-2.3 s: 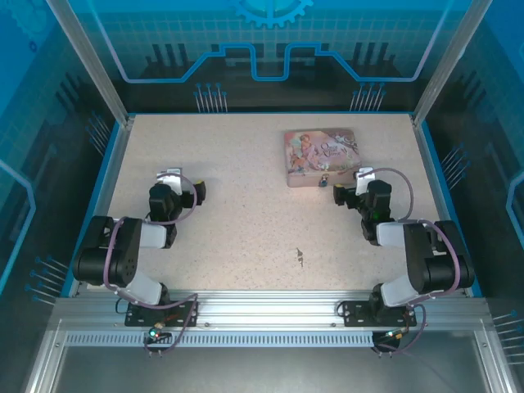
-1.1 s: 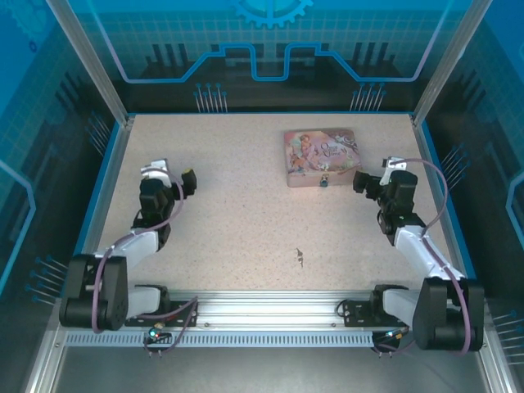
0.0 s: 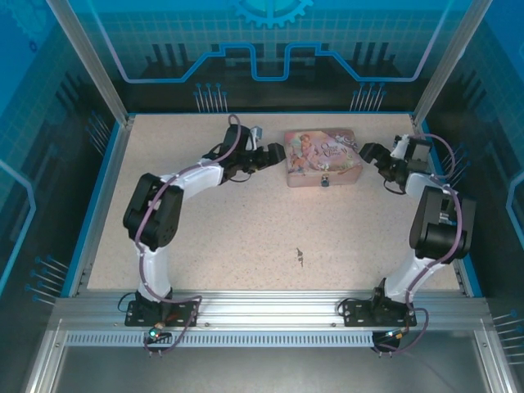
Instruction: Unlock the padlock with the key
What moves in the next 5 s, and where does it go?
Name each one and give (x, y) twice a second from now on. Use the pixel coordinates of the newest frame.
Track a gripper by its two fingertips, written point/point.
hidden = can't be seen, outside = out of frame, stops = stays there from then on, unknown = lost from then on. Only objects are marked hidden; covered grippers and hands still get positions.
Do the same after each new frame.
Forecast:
pink illustrated tin box: (323, 157) (323, 157) (317, 159) (297, 168) (278, 177) (274, 180) stops
small metal padlock: (325, 181) (323, 181) (319, 184) (301, 192) (285, 201) (281, 203) stops
robot's left gripper: (266, 163)/(284, 156) (286, 169)/(299, 164) (284, 171)/(294, 167) (264, 181)/(275, 177) (244, 196)/(257, 192) (232, 191)/(251, 184) (206, 175)/(230, 167) stops
robot's right gripper: (361, 151)/(375, 164) (347, 154)/(356, 162) (344, 156)/(353, 163) (323, 163)/(333, 169) (299, 171)/(311, 174) (293, 169)/(314, 173) (313, 157)/(338, 159) (310, 209)/(338, 208) (296, 259)/(321, 253) (291, 255)/(307, 252) (293, 254)/(305, 252)

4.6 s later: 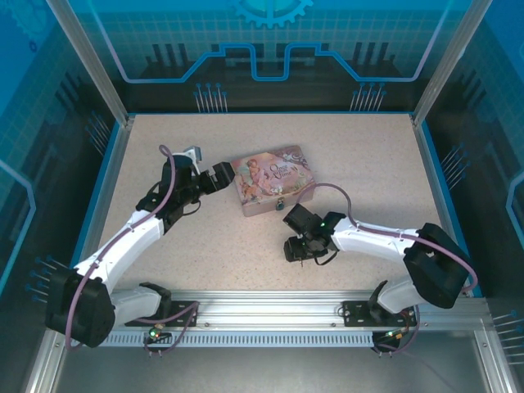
small keys on a ring: (300, 257) (300, 257) (300, 257) hidden (300, 220) (305, 197) (303, 186) (297, 185) (294, 182) (295, 180) (294, 175)
robot's left gripper: (207, 179)/(230, 170) (207, 179)/(230, 170) (207, 179)/(230, 170) (208, 179)/(230, 170) (219, 171)/(238, 166) (263, 163)/(273, 168) (285, 162)/(291, 170) (296, 168)/(300, 173) (299, 173)/(300, 175) (300, 173)/(300, 173) (295, 169)/(295, 169)
robot's right gripper: (291, 254)/(306, 251) (293, 255)/(304, 253) (298, 254)/(304, 253) (298, 252)/(299, 252) (302, 234)/(302, 234) (311, 193)/(311, 193) (306, 185)/(306, 185) (300, 185)/(300, 185) (297, 181)/(297, 180) (295, 183)/(298, 179) (292, 182)/(298, 172)

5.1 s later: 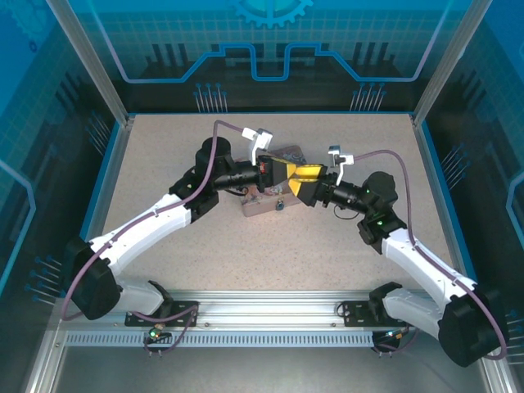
small keys on a ring: (293, 174) (292, 173) (290, 172) (289, 174) (292, 187) (300, 198) (291, 184) (275, 168) (274, 170) (277, 174) (280, 181)
robot's left gripper: (295, 168)/(295, 168) (294, 165)/(294, 165) (293, 163)/(293, 164) (292, 163)/(294, 164) (258, 154)/(273, 161) (247, 195)/(266, 196) (258, 212)/(275, 210) (256, 212)/(274, 209) (254, 212)/(272, 209) (254, 214)/(272, 210) (258, 217)/(276, 215)
robot's right gripper: (291, 181)/(296, 171) (289, 177)/(292, 172) (290, 175)/(291, 173) (291, 174)/(291, 174) (295, 185)/(295, 185) (302, 198)/(302, 198) (298, 195)/(298, 195) (277, 169)/(278, 169) (278, 172)/(278, 172) (281, 179)/(281, 179) (283, 186)/(283, 186)

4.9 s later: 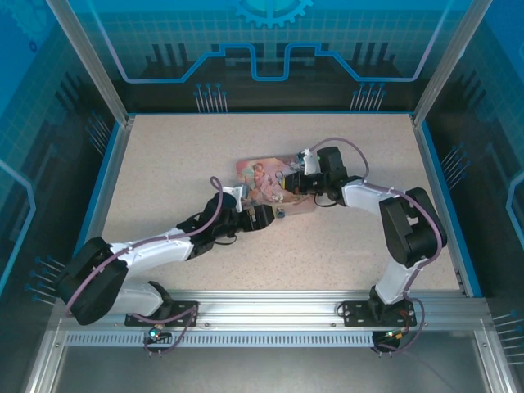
robot's left gripper: (255, 216)/(273, 213) (265, 226)/(284, 226) (268, 220)/(286, 222) (272, 215)/(290, 217) (279, 213)/(292, 214) (279, 214)/(291, 214) (280, 214)/(290, 213) (281, 215)/(287, 214) (279, 213)/(291, 212) (279, 213)/(290, 212) (277, 213)/(283, 213)

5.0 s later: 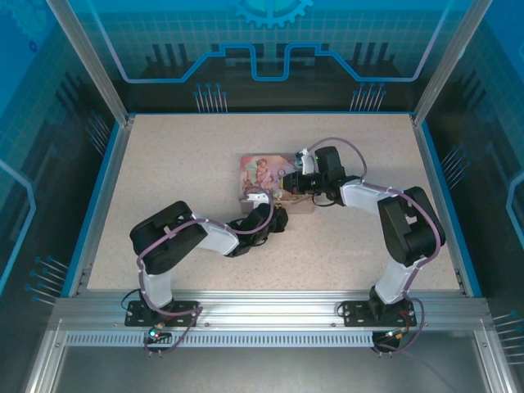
pink illustrated tin box: (278, 183) (278, 184) (282, 183) (287, 183) (291, 182) stops
small keys on a ring: (279, 181) (287, 190) (291, 199) (295, 208) (299, 217) (298, 213) stops
robot's left gripper: (277, 213)/(283, 213) (275, 213)/(280, 212) (282, 211)/(287, 208) (288, 207)/(292, 203) stops
robot's right gripper: (281, 185)/(281, 185) (289, 192)/(289, 192) (306, 230)/(306, 230) (303, 228)/(303, 228) (301, 218)/(301, 218) (301, 213)/(301, 213) (299, 210)/(299, 210) (299, 208)/(299, 208) (298, 203)/(298, 203) (303, 212)/(303, 212) (301, 213)/(301, 213)

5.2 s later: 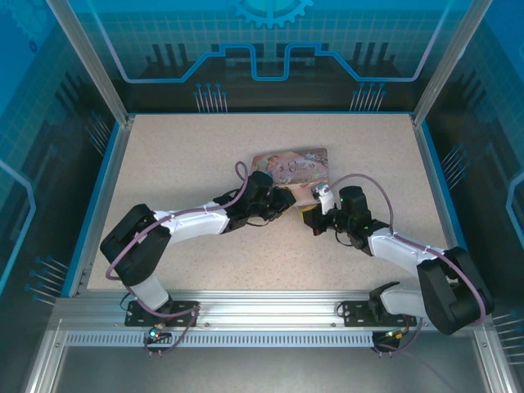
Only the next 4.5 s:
pink illustrated tin box: (291, 180) (290, 179) (289, 179) (288, 177) (287, 177) (287, 176) (285, 175) (283, 175) stops
small keys on a ring: (300, 211) (298, 209) (296, 208) (296, 207) (296, 206) (294, 204) (294, 201) (292, 201) stops
robot's right gripper: (301, 213)/(301, 212) (299, 210)/(300, 209) (298, 209)/(298, 209) (298, 206)/(298, 206) (297, 206)/(298, 206) (297, 204)/(297, 204) (297, 202)/(297, 201) (296, 200)/(296, 200) (292, 199)/(293, 199) (291, 198)/(292, 197)

